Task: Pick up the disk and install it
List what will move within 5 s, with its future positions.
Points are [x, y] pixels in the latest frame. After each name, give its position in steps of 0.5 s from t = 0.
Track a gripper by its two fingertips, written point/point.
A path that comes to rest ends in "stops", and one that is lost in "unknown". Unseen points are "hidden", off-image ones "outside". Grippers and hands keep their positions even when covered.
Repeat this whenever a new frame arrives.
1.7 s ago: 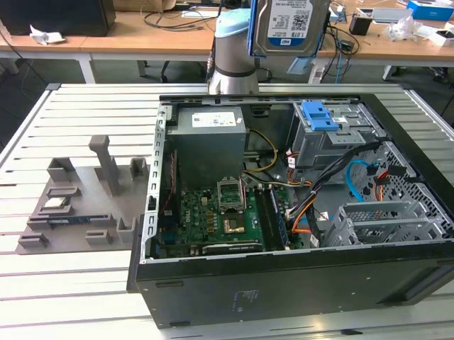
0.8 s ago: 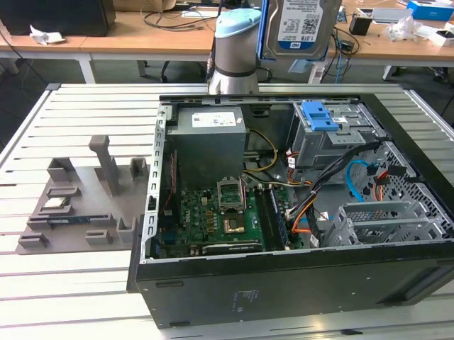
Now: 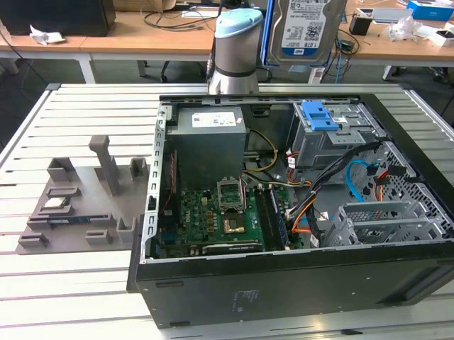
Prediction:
hard disk in blue caddy: [305, 19] [306, 23] [305, 23] [304, 21] [304, 21] [304, 23] [305, 28] [305, 33] [305, 40] [304, 52] [303, 61]
gripper: outside outside/[293, 2] outside/[292, 1] outside outside outside/[290, 2] outside/[290, 7] [287, 5]/[290, 14] [285, 15]/[288, 24] [283, 28]/[285, 37] [281, 40]/[284, 50]

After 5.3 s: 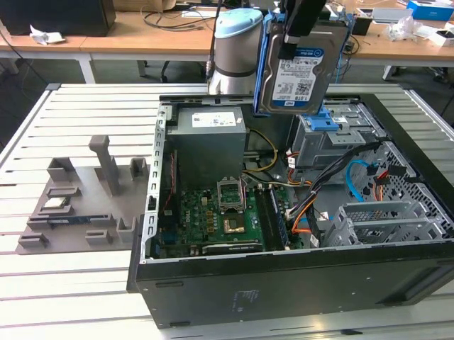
hard disk in blue caddy: [302, 67] [304, 72] [305, 76] [306, 80] [309, 85] [311, 90] [313, 95] [315, 100] [318, 105] [320, 110] [322, 114]
gripper: [281, 48]/[283, 58] [282, 55]/[285, 65] [283, 58]/[286, 68] [284, 60]/[287, 71] [285, 63]/[288, 74] [288, 71]/[292, 83] [289, 74]/[293, 86] [291, 78]/[294, 90] [293, 83]/[296, 96] [294, 87]/[298, 101] [296, 91]/[300, 105]

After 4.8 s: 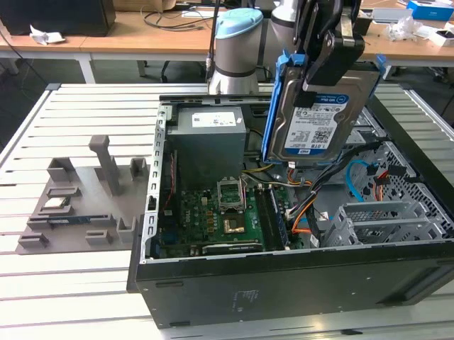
hard disk in blue caddy: [321, 113] [323, 116] [326, 121] [328, 125] [332, 131] [334, 136] [336, 141] [338, 146] [341, 151] stops
gripper: [295, 90]/[299, 103] [297, 94]/[301, 108] [298, 97]/[303, 112] [300, 101]/[304, 116] [302, 107]/[307, 123] [304, 113]/[309, 130] [306, 117]/[311, 134] [308, 123]/[313, 140] [310, 129]/[316, 147] stops

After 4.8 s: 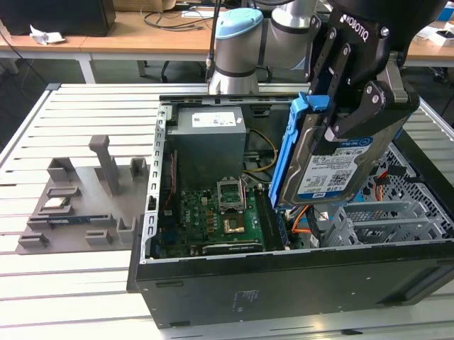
hard disk in blue caddy: [341, 152] [342, 152] [343, 152] [345, 152] [361, 152] [378, 151] [397, 151] [414, 150] [430, 149] [443, 150] [451, 151]
gripper: [309, 131]/[317, 149] [310, 131]/[318, 149] [311, 131]/[318, 150] [314, 131]/[321, 150] [330, 131]/[339, 149] [346, 131]/[355, 149] [361, 130]/[371, 149] [384, 130]/[395, 148] [401, 130]/[413, 148] [420, 130]/[433, 148] [436, 130]/[450, 147]

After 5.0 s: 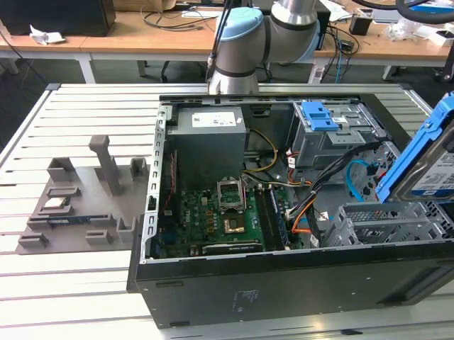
hard disk in blue caddy: [451, 151] [452, 155] [452, 158] [453, 161] [453, 161] [452, 161] [452, 157] [451, 155] [449, 157] [447, 159] [445, 161]
gripper: [436, 130]/[450, 147] [449, 130]/outside outside outside outside outside [448, 134]/outside [436, 134]/[450, 152] [419, 135]/[432, 153] [416, 140]/[429, 158] [416, 142]/[430, 160]

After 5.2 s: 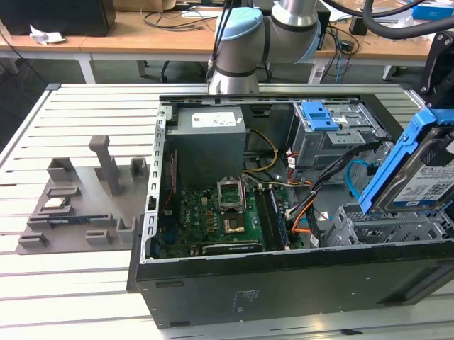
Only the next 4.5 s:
hard disk in blue caddy: [445, 161] [445, 161] [444, 162] [442, 163] [439, 164] [433, 164] [428, 164] [426, 167] [424, 170] [422, 173]
gripper: [416, 142]/[430, 160] [416, 142]/[429, 160] [416, 142]/[429, 160] [414, 143]/[427, 162] [410, 145]/[423, 164] [406, 144]/[418, 162] [398, 145]/[410, 163] [397, 148]/[409, 166] [394, 152]/[406, 169] [393, 154]/[404, 172]

